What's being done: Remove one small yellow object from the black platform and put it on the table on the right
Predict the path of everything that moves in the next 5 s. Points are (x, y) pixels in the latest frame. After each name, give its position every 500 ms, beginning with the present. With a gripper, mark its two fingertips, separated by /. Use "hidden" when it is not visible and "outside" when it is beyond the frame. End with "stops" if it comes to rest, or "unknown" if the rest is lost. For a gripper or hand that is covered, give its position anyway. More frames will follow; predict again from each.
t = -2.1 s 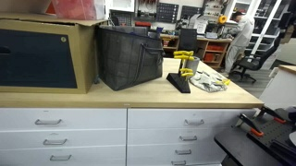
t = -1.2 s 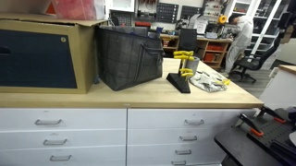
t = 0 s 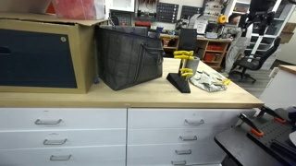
gripper: (260, 36)/(244, 37) (243, 36)/(226, 38) (229, 40)/(212, 41) (225, 41)/(209, 42) (225, 41)/(209, 42) (219, 46)/(201, 47) (218, 55)/(199, 57) (213, 69)/(196, 67) (208, 75)/(192, 71) (204, 76)/(189, 71) (200, 74)/(186, 68)

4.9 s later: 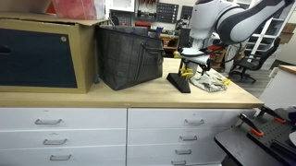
gripper: (201, 74)/(187, 69) (197, 73)/(183, 68) (196, 77)/(182, 72) (197, 79)/(184, 74) (196, 80)/(186, 76) (192, 79)/(189, 78) stops

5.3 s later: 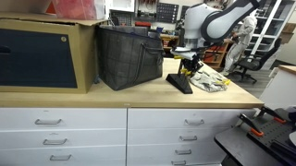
small yellow T-handle hex key: (188, 74) (200, 74) (212, 73) (225, 70) (232, 62) (230, 56) hidden hidden hidden hidden hidden
gripper: (192, 76)/(189, 75) (194, 75)/(192, 74) (212, 77)/(209, 76) (229, 74)/(227, 73) (237, 64)/(235, 64) (233, 57)/(230, 56) (229, 56)/(226, 56) (230, 57)/(227, 57) (227, 61)/(225, 61) (224, 66)/(221, 66) (217, 69)/(214, 69)

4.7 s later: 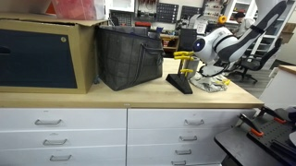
gripper: (222, 68)/(219, 68) (215, 70)/(212, 71) (219, 74)/(214, 74) (220, 72)/(206, 73) (221, 64)/(203, 65) (227, 61)/(207, 63) (231, 58)/(213, 63) (228, 53)/(211, 57) (223, 47)/(207, 50) (219, 42)/(203, 43) (218, 37)/(202, 37)

